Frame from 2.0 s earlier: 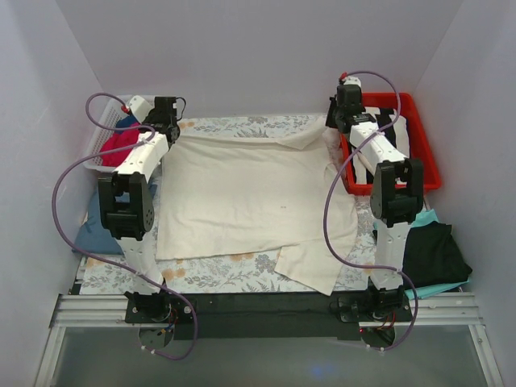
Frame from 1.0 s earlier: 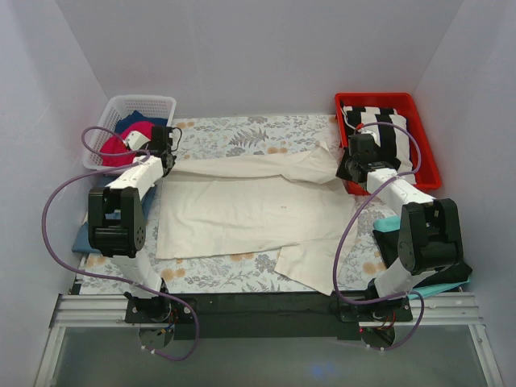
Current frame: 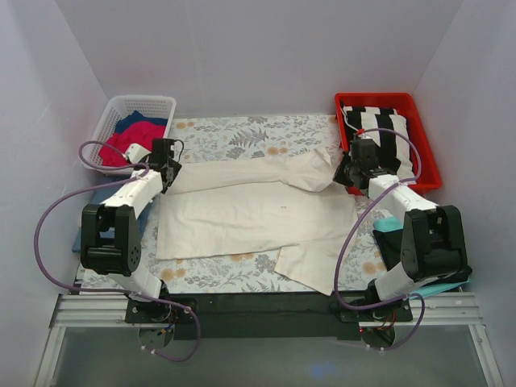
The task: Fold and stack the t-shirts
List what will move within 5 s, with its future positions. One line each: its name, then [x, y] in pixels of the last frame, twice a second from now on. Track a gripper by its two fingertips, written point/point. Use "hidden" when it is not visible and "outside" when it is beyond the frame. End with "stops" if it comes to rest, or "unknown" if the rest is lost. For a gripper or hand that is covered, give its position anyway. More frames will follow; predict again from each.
robot's left gripper: [169, 181]/[168, 167] [199, 180]/[201, 167] [211, 187]/[214, 174] [211, 189]/[214, 176] [211, 191]/[215, 179] [211, 192]/[214, 179] [211, 192]/[214, 179] [217, 193]/[221, 180] [265, 190]/[270, 180] [288, 193]/[289, 190] [295, 194]/[296, 191]
robot's right gripper: [336, 176]/[336, 176] [304, 193]/[313, 194] [297, 191]/[308, 191] [298, 178]/[309, 177] [303, 171]/[308, 171] [307, 169]/[307, 169] [295, 197]/[301, 196] [302, 200]/[312, 199] [329, 202]/[339, 203] [330, 193]/[340, 195] [329, 195]/[339, 197]

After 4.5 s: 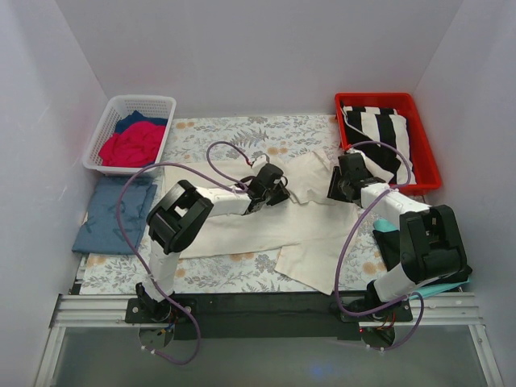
robot's left gripper: [288, 193]/[290, 191] [295, 195]/[297, 191] [297, 193]/[297, 192] [295, 193]/[295, 193] [287, 198]/[287, 198] [286, 200]/[286, 200] [281, 202]/[281, 202] [270, 199]/[270, 199] [230, 187]/[230, 187] [216, 188]/[216, 188] [201, 192]/[201, 192]
robot's right gripper: [330, 193]/[340, 195] [329, 195]/[339, 197] [327, 196]/[337, 198] [330, 197]/[330, 197] [333, 195]/[333, 195] [335, 197]/[335, 198] [336, 205]/[336, 205] [328, 207]/[335, 208] [310, 192]/[317, 192] [299, 191]/[305, 190] [284, 197]/[291, 196]

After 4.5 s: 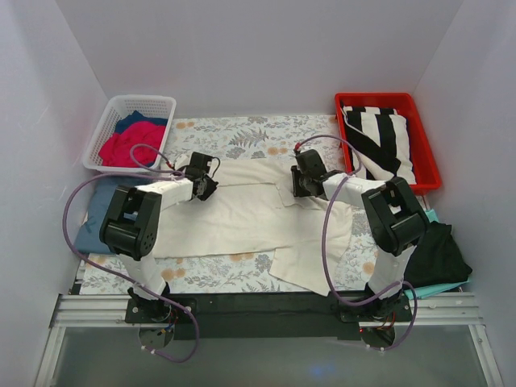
robot's left gripper: [212, 189]/[212, 189] [201, 192]/[201, 192] [197, 181]/[197, 181] [198, 181]/[198, 181] [199, 189]/[199, 189] [195, 189]/[195, 189] [192, 189]/[192, 189] [190, 189]/[190, 189] stops
robot's right gripper: [294, 191]/[301, 191] [286, 195]/[293, 193] [302, 141]/[313, 139] [308, 148]/[319, 147] [308, 151]/[318, 149] [305, 156]/[314, 154] [302, 157]/[311, 154] [304, 157]/[312, 154] [309, 159]/[309, 159] [325, 159]/[325, 159] [334, 156]/[334, 156]

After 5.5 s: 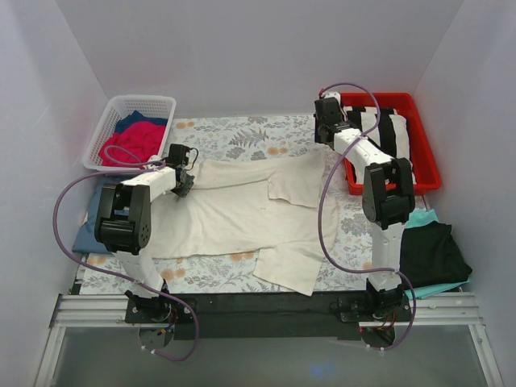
cream t-shirt: [248, 212] [248, 212] [248, 212] [248, 212] [257, 208] stops
robot's left gripper: [186, 187]/[186, 187] [184, 187]/[184, 187] [186, 178]/[186, 178] [186, 171]/[186, 171] [187, 171]/[187, 171] [186, 166]/[186, 166] [180, 173]/[180, 173] [181, 162]/[181, 162] [186, 167]/[186, 166] stops
robot's right gripper: [323, 136]/[330, 136] [319, 154]/[328, 153] [308, 166]/[315, 166] [297, 170]/[304, 169] [317, 169]/[324, 169] [322, 168]/[329, 168] [323, 169]/[330, 170] [312, 169]/[320, 169] [298, 188]/[305, 186] [291, 195]/[298, 193] [294, 182]/[308, 179]

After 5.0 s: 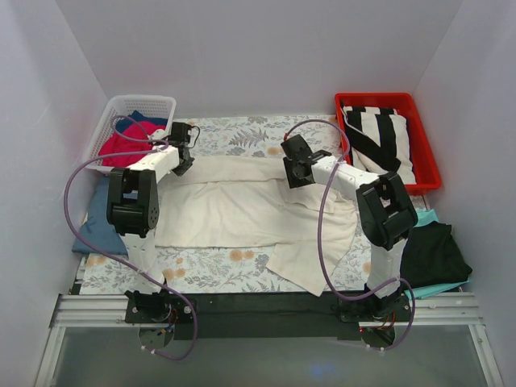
cream t-shirt: [260, 208] [260, 208] [260, 204] [259, 201] stops
robot's left gripper: [183, 169]/[184, 168] [186, 171]/[186, 170] [184, 168]/[184, 166] [185, 164]/[185, 161] [173, 162]/[173, 154] [159, 210]/[158, 201] [162, 239]/[161, 230] [165, 241]/[163, 232] [164, 235]/[163, 228] [164, 230]/[164, 230] [160, 225]/[160, 225]
robot's right gripper: [295, 183]/[306, 181] [311, 172]/[329, 171] [310, 161]/[327, 161] [311, 154]/[328, 154] [321, 139]/[339, 139] [321, 195]/[339, 194] [318, 216]/[334, 216] [318, 218]/[334, 217] [320, 225]/[336, 224] [322, 227]/[337, 227] [322, 252]/[334, 252]

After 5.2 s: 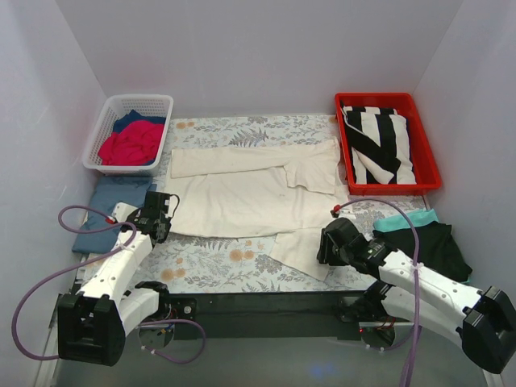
cream t-shirt: [260, 198] [261, 201] [261, 201] [261, 201] [262, 204] [263, 207] [263, 208] [262, 204] [258, 195] [257, 191] [256, 190]
robot's left gripper: [160, 226]/[160, 226] [161, 226]/[161, 226] [162, 224]/[162, 224] [162, 224]/[162, 224] [161, 223]/[161, 223] [158, 218]/[158, 218] [154, 219]/[154, 219] [153, 222]/[153, 222] [158, 196]/[158, 196] [162, 188]/[162, 188] [160, 190]/[159, 189]
robot's right gripper: [318, 256]/[329, 256] [317, 265]/[330, 265] [316, 267]/[329, 266] [312, 278]/[325, 278] [303, 275]/[303, 275] [301, 285]/[301, 285] [333, 281]/[333, 281] [333, 242]/[333, 242] [342, 199]/[342, 199] [335, 177]/[335, 177] [326, 167]/[328, 167]

